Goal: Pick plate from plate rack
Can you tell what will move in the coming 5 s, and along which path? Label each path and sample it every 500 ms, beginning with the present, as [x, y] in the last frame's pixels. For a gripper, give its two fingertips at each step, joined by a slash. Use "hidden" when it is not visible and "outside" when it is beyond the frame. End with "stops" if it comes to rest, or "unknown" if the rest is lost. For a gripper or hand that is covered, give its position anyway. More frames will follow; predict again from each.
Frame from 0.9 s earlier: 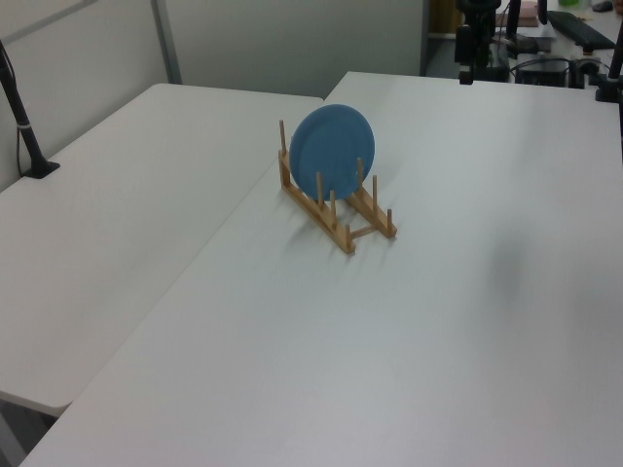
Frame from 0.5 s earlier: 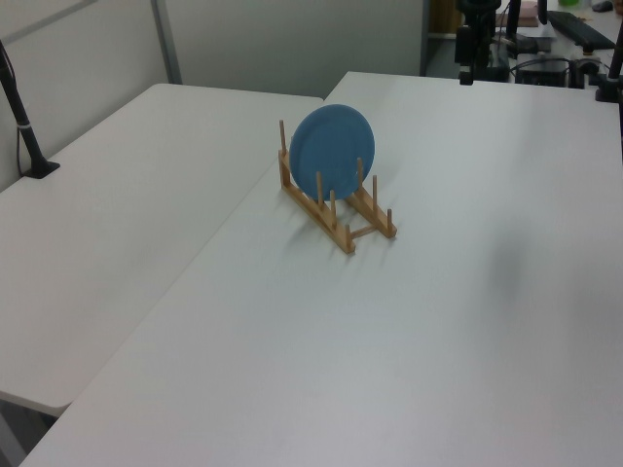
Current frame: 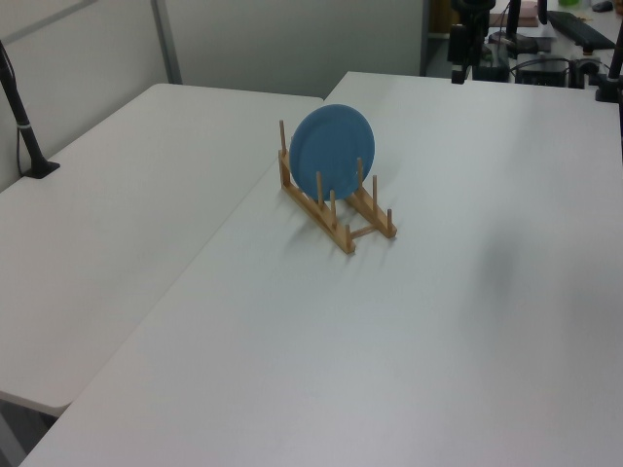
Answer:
blue plate: [332, 153] [332, 153] [332, 153] [332, 153] [333, 150] [324, 142] [322, 150] [322, 150] [322, 150] [324, 148] [324, 125]
gripper: [474, 66]/[459, 84] [419, 66]/[403, 86] [368, 98]/[360, 117] [355, 112]/[353, 118] [352, 94]/[345, 109] [348, 100]/[347, 103] [348, 79]/[348, 79] [354, 80]/[346, 96] [353, 101]/[347, 115] [351, 111]/[349, 116] [349, 92]/[348, 94]

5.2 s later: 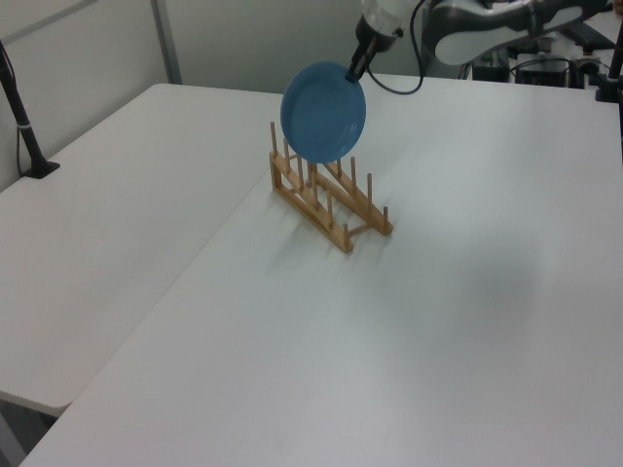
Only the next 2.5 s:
blue plate: [323, 112] [355, 140] [435, 204] [493, 246] [504, 251] [504, 251]
gripper: [351, 78]/[350, 80] [372, 102]/[371, 103] [436, 163]/[437, 164] [469, 224]/[471, 224] [449, 195]/[464, 209] [450, 108]/[445, 132]

